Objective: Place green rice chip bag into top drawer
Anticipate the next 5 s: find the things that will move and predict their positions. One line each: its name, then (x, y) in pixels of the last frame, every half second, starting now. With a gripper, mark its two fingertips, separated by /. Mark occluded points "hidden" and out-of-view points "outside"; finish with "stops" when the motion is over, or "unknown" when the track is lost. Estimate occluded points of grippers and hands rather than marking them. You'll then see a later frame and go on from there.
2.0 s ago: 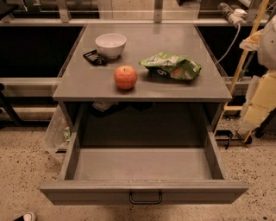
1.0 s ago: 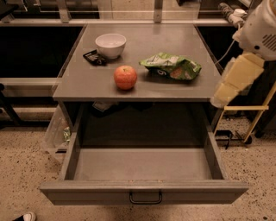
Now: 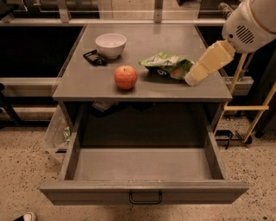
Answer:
robot gripper: (189, 82)/(231, 19) (181, 74)/(220, 21) (167, 62)/(203, 21) (154, 59)/(186, 23) (147, 66)/(173, 31) (148, 68)/(174, 34) (154, 74)/(175, 44) (156, 72)/(172, 47) (158, 70)/(169, 51) (159, 69)/(168, 54) (160, 70)/(169, 55)

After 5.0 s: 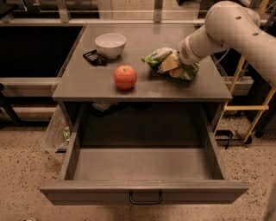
green rice chip bag: (172, 64) (183, 69) (194, 77) (200, 85) (198, 93) (190, 102) (181, 121) (173, 137) (161, 148) (148, 145) (138, 143)
robot gripper: (160, 70)/(169, 55) (171, 75)/(180, 60) (181, 83)/(190, 68) (187, 93)/(195, 77) (185, 103)/(192, 87) (180, 112)/(185, 96) (176, 133)/(178, 116) (167, 147)/(170, 131) (153, 156)/(159, 140) (138, 152)/(145, 138) (127, 148)/(135, 135)

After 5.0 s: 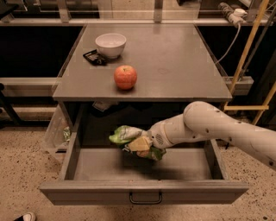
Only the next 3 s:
green rice chip bag: (138, 143) (136, 145) (135, 148) (135, 150) stops
robot gripper: (127, 148)/(135, 135) (126, 150)/(135, 136) (127, 152)/(138, 136) (127, 156)/(153, 128) (133, 155)/(161, 120) (153, 147)/(171, 113) (174, 143)/(182, 107)

